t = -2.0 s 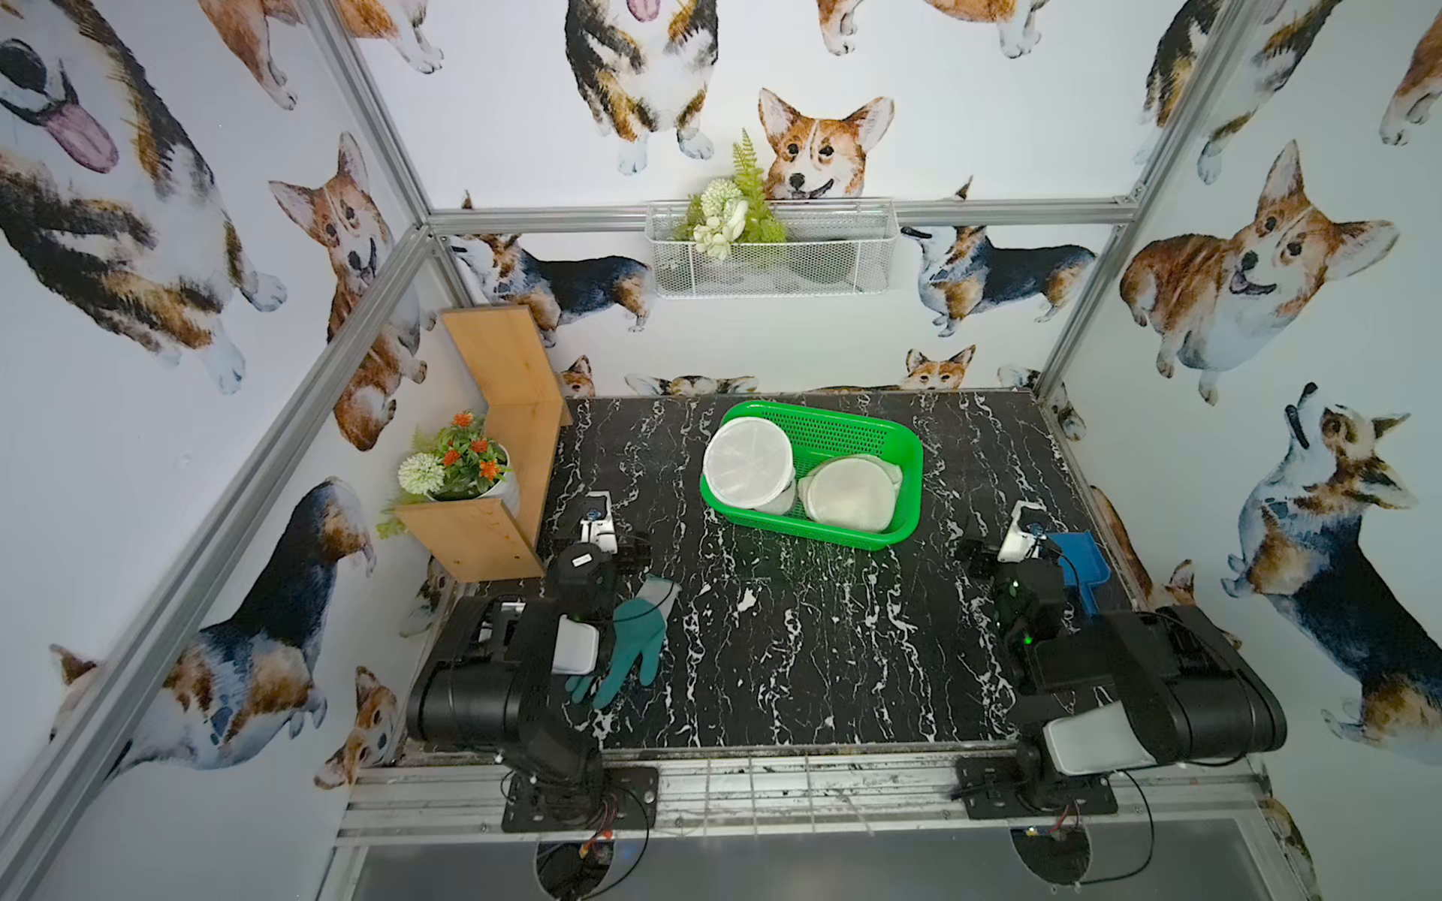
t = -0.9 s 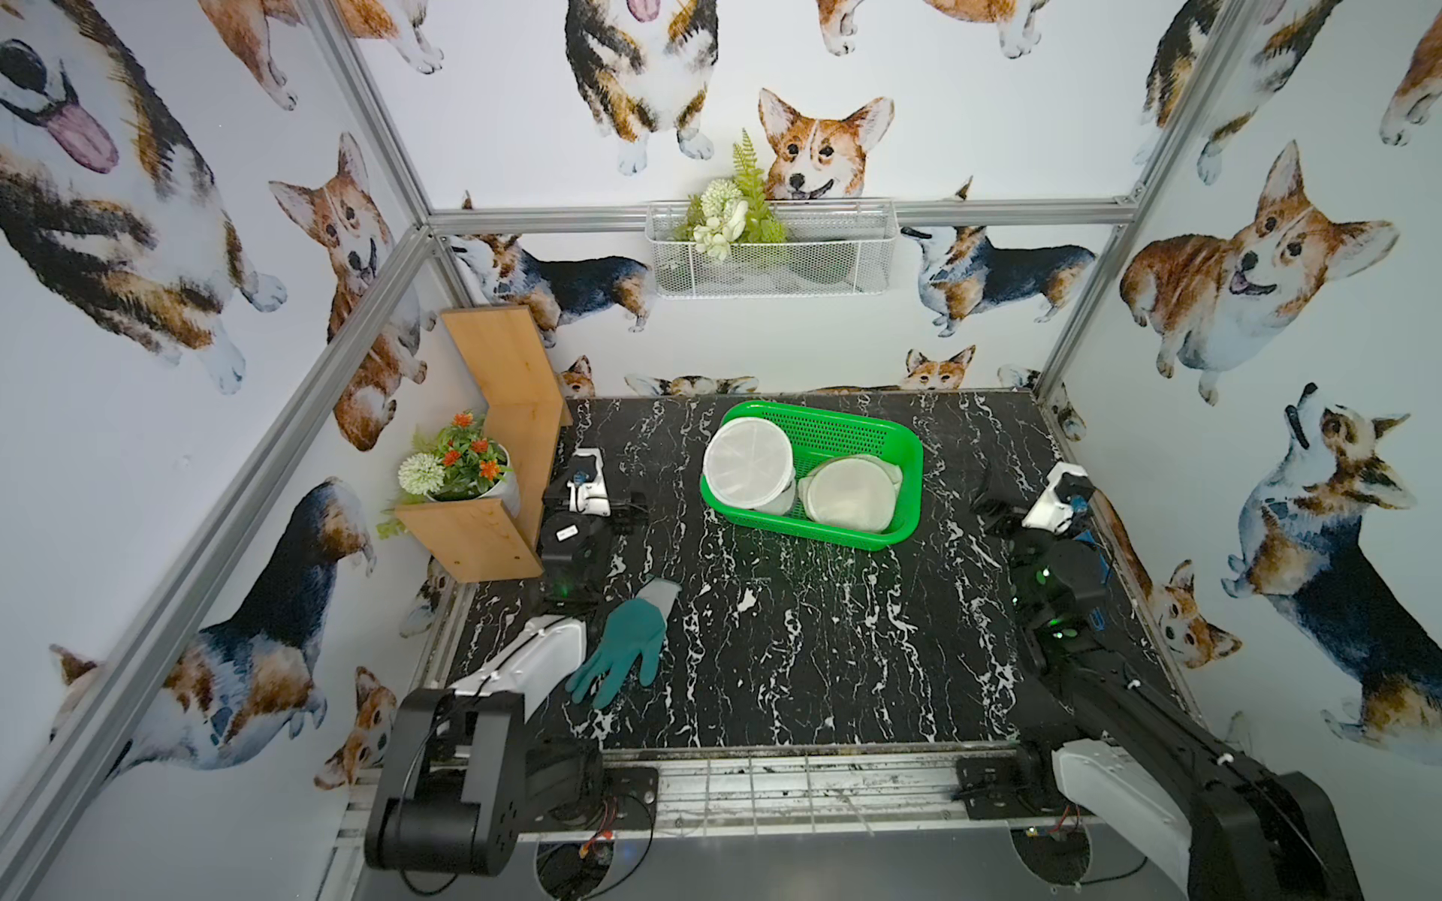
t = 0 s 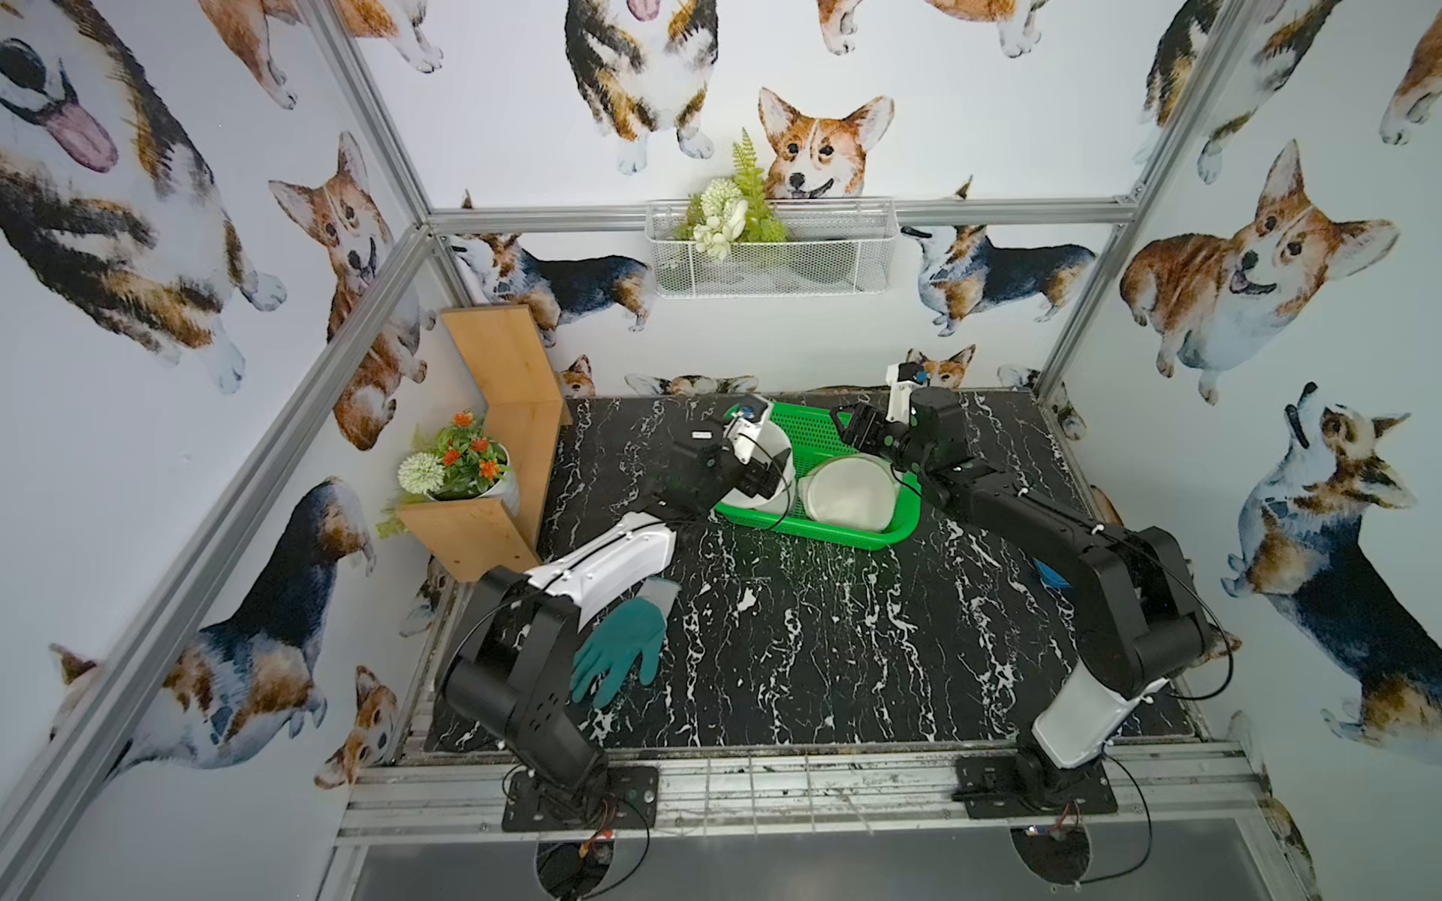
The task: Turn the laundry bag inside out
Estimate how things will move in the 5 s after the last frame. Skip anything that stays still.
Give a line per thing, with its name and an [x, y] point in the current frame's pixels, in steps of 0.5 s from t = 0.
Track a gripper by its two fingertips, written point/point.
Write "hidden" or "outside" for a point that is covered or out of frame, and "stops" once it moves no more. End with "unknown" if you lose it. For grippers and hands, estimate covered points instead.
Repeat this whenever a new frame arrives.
white mesh laundry bag: [750, 466] [750, 466] [753, 464] [757, 409] [773, 380] [795, 406] [798, 439] [798, 459] [796, 445] [795, 407] [800, 426]
left gripper: [791, 450]/[777, 478] [822, 480]/[804, 496] [811, 473]/[793, 487] [776, 390]/[766, 398] [750, 336]/[748, 343] [776, 354]/[776, 360] [782, 399]/[782, 404] [786, 421]/[786, 426] [764, 392]/[763, 399] [786, 349]/[815, 401] [795, 336]/[820, 397]
right gripper: [834, 408]/[843, 439] [874, 410]/[881, 441] [899, 412]/[899, 441] [889, 378]/[893, 414] [859, 366]/[872, 401] [833, 385]/[848, 411] [829, 393]/[837, 422] [821, 416]/[826, 433] [838, 410]/[841, 424] [852, 370]/[852, 383] [848, 372]/[849, 383]

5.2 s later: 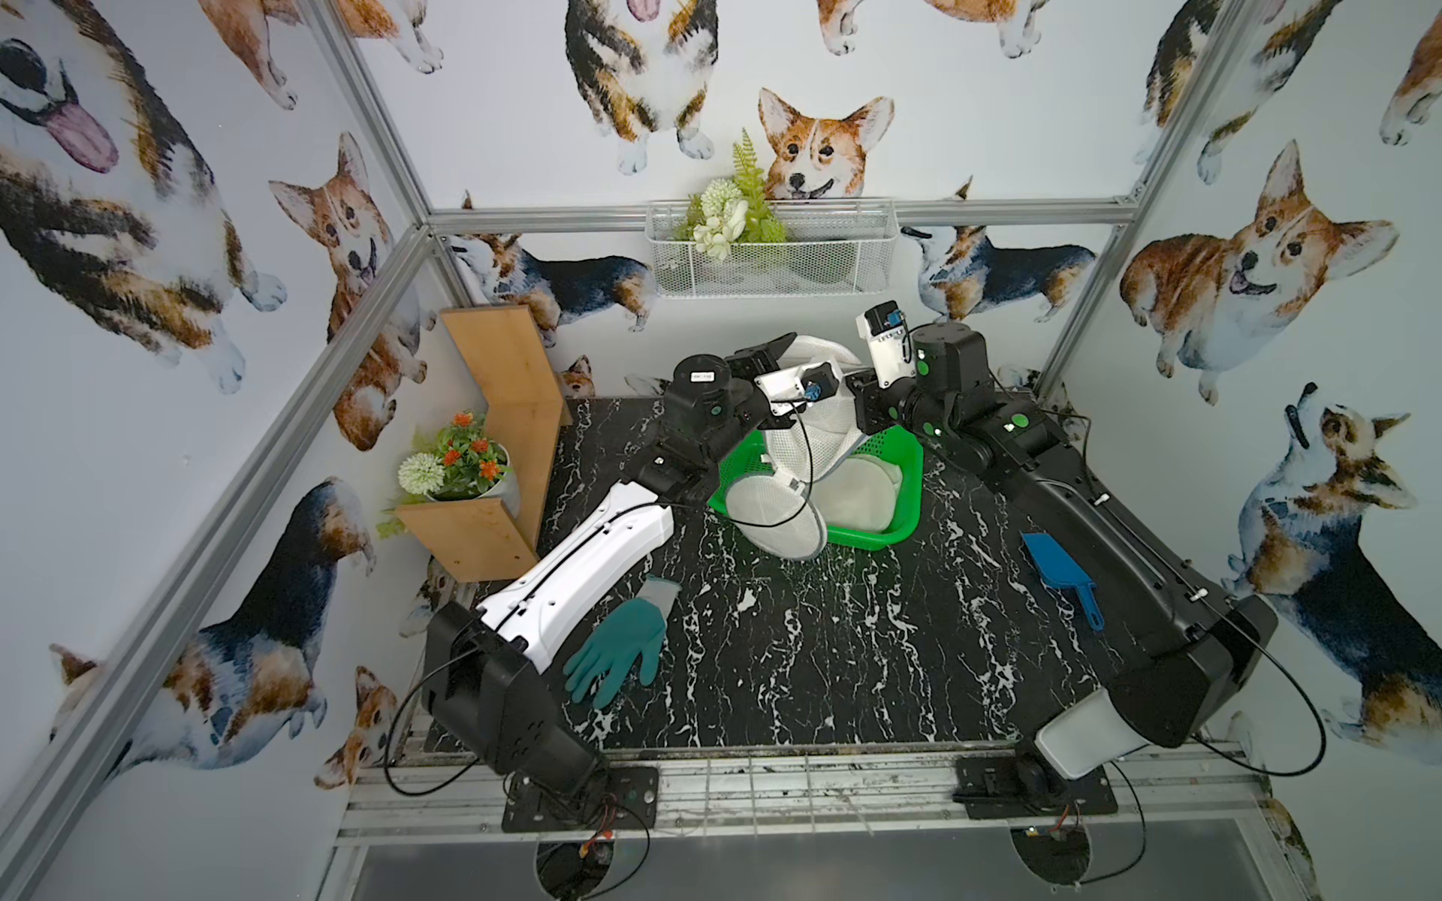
left gripper: [795, 333]/[816, 394] [798, 340]/[803, 375] [794, 358]/[798, 381] [787, 378]/[792, 398] [781, 395]/[780, 412] [762, 365]/[774, 386] [751, 346]/[774, 374] [792, 376]/[805, 408] [808, 405]/[813, 426] [805, 415]/[808, 423] [799, 408]/[800, 412]
right gripper: [845, 378]/[847, 387] [850, 406]/[852, 415] [850, 413]/[853, 421] [849, 400]/[852, 407] [849, 388]/[852, 394] [856, 383]/[858, 388] [863, 383]/[865, 388] [857, 394]/[859, 400] [852, 400]/[854, 407] [848, 401]/[852, 410] [857, 405]/[853, 420]

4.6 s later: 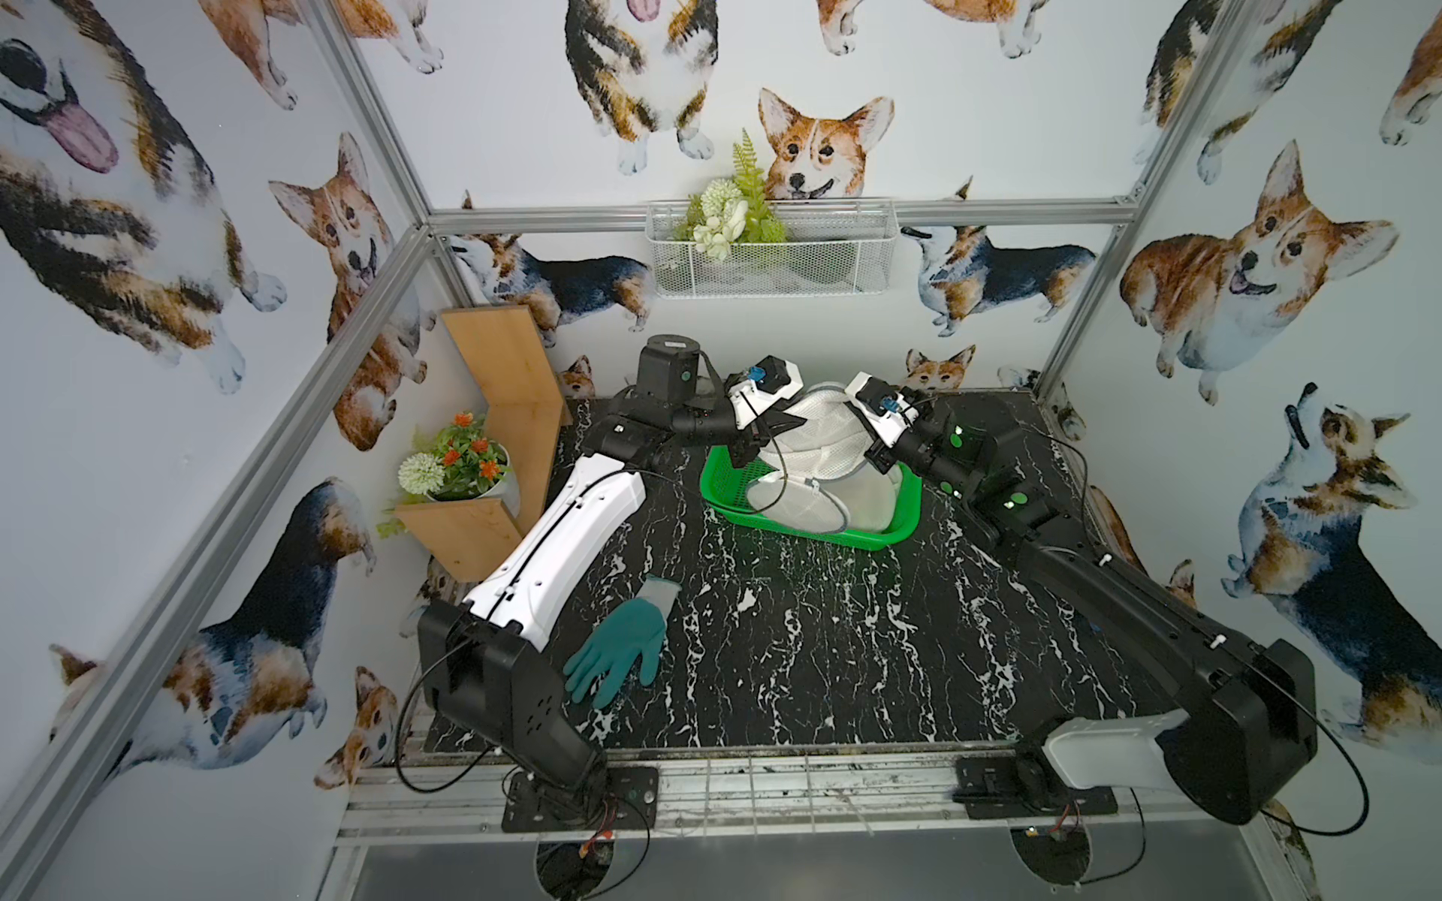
white mesh laundry bag: [811, 453] [805, 443] [802, 437] [814, 440] [806, 446] [805, 441] [813, 410] [817, 375] stops
left gripper: [804, 417]/[807, 421] [798, 405]/[799, 410] [795, 400]/[795, 404] [802, 427]/[802, 433] [793, 438]/[793, 445] [788, 411]/[788, 418] [791, 380]/[791, 387] [791, 358]/[791, 365] stops
right gripper: [847, 401]/[852, 410] [860, 406]/[853, 423] [861, 397]/[854, 410] [852, 367]/[847, 376] [839, 374]/[837, 382] [843, 382]/[844, 391] [856, 364]/[856, 375] [864, 346]/[860, 356] [864, 342]/[859, 349] [870, 344]/[865, 356] [874, 351]/[861, 374]

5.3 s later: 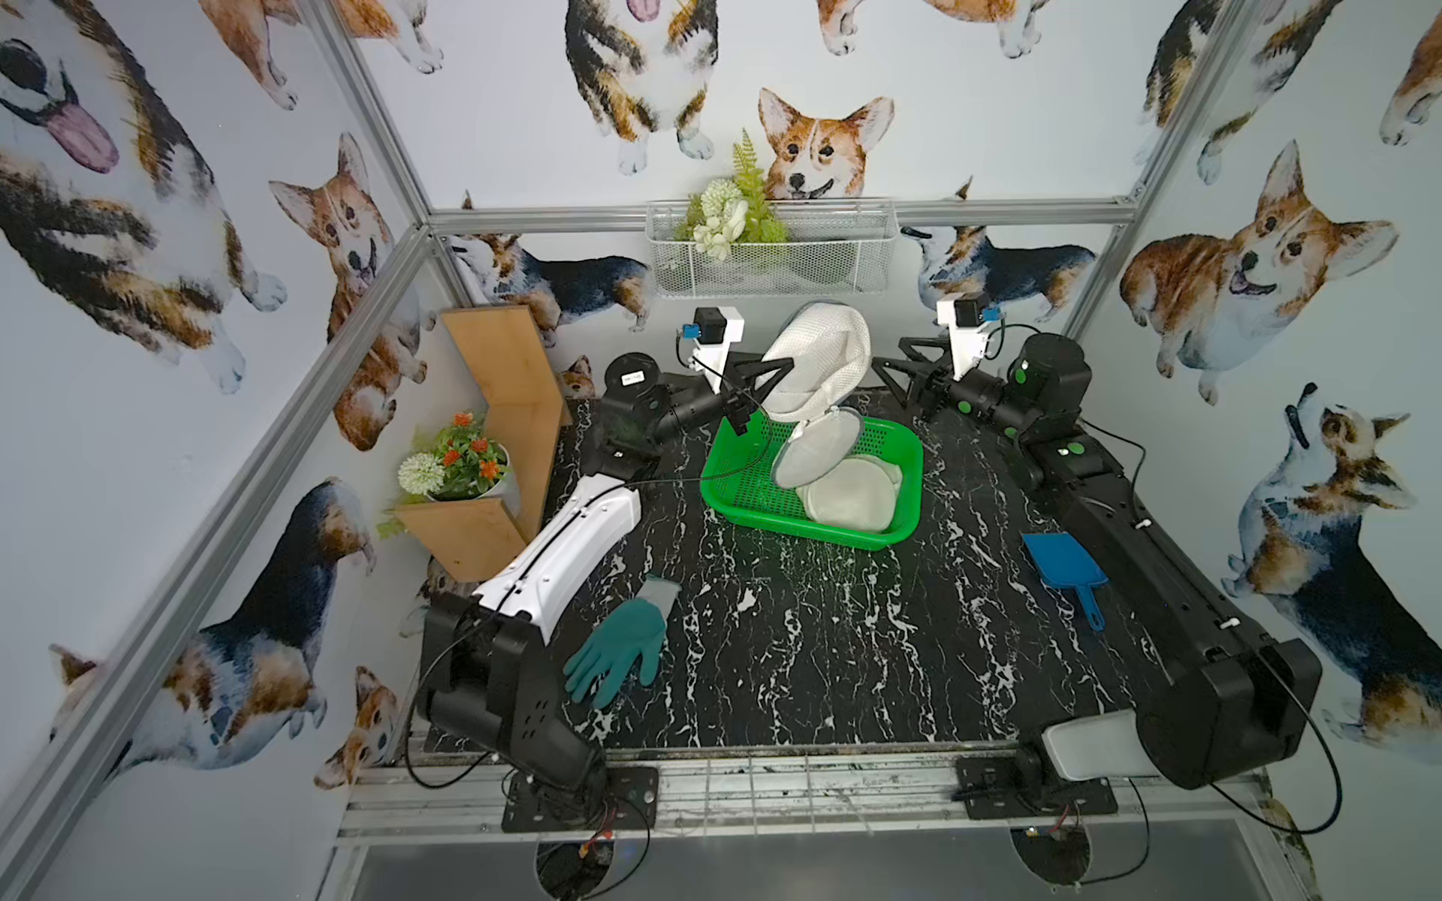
white mesh laundry bag: [818, 383] [807, 396] [804, 401] [803, 408] [794, 429] [794, 456] [795, 462] [798, 460] [802, 455] [801, 447] [795, 459]
left gripper: [793, 358]/[793, 365] [791, 374]/[791, 381] [791, 372]/[791, 378] [791, 383]/[791, 390] [795, 408]/[795, 414] [800, 432]/[800, 437] [801, 434]/[801, 438] [798, 419]/[801, 430] [784, 390]/[793, 419] [779, 366]/[790, 407] [801, 380]/[808, 413]
right gripper: [899, 340]/[872, 360] [865, 331]/[847, 354] [845, 376]/[834, 394] [839, 348]/[819, 377] [835, 364]/[813, 397] [840, 404]/[818, 434] [847, 428]/[826, 452] [847, 428]/[829, 447] [837, 423]/[828, 435] [826, 436]/[824, 441] [819, 453]/[818, 458]

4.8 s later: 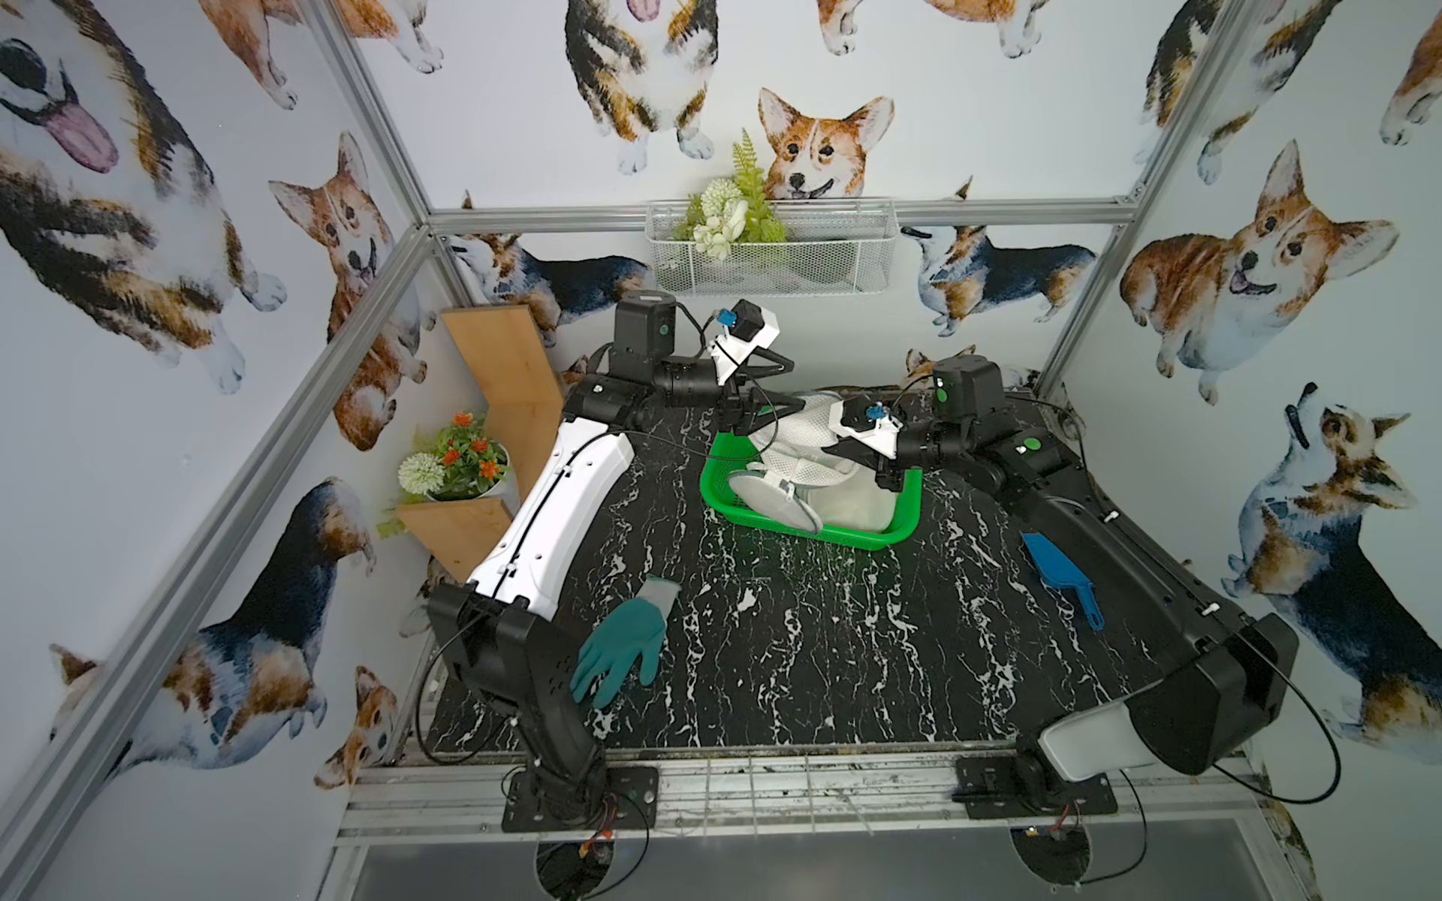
white mesh laundry bag: [800, 455] [789, 464] [789, 471] [803, 471] [815, 464] [807, 411] [799, 403] stops
left gripper: [795, 365]/[804, 403] [807, 396]/[811, 423] [804, 419]/[804, 426] [781, 407]/[781, 414] [762, 393]/[762, 400] [710, 344]/[732, 359] [723, 355]/[728, 370] [742, 372]/[744, 392] [750, 381]/[761, 407] [751, 380]/[758, 398] [752, 379]/[754, 389]
right gripper: [822, 446]/[820, 450] [816, 462]/[816, 466] [820, 471]/[820, 475] [831, 455]/[831, 461] [842, 435]/[841, 441] [843, 395]/[841, 402] [843, 387]/[840, 394] [844, 388]/[841, 395] [844, 389]/[842, 396] [836, 386]/[834, 393] [828, 382]/[826, 389]

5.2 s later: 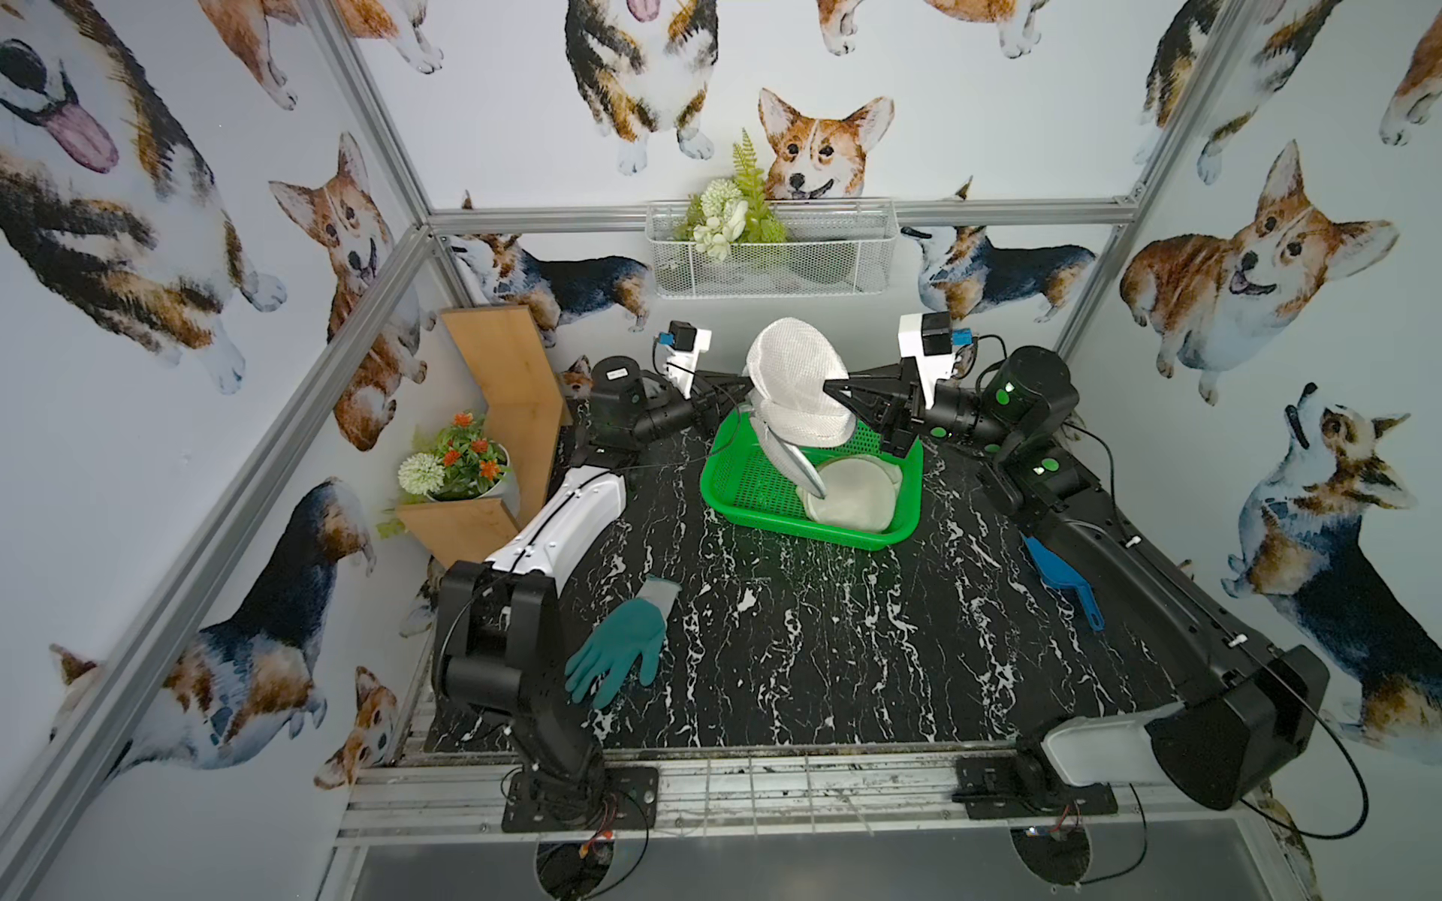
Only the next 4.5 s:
white mesh laundry bag: [798, 396] [777, 381] [785, 368] [811, 350] [831, 336] [812, 328] [806, 325] [811, 330] stops
left gripper: [753, 378]/[753, 385] [736, 390]/[738, 400] [725, 379]/[737, 396] [728, 360]/[758, 385] [756, 345]/[792, 385] [758, 340]/[789, 384] [762, 346]/[787, 387] [785, 378]/[813, 412] [769, 365]/[798, 402] [753, 352]/[783, 392]
right gripper: [825, 381]/[822, 387] [811, 341]/[807, 348] [829, 317]/[823, 324] [848, 301]/[840, 308] [862, 280]/[853, 286] [859, 273]/[850, 277] [850, 267]/[841, 271] [836, 247]/[827, 251] [845, 264]/[836, 269] [854, 280]/[845, 287]

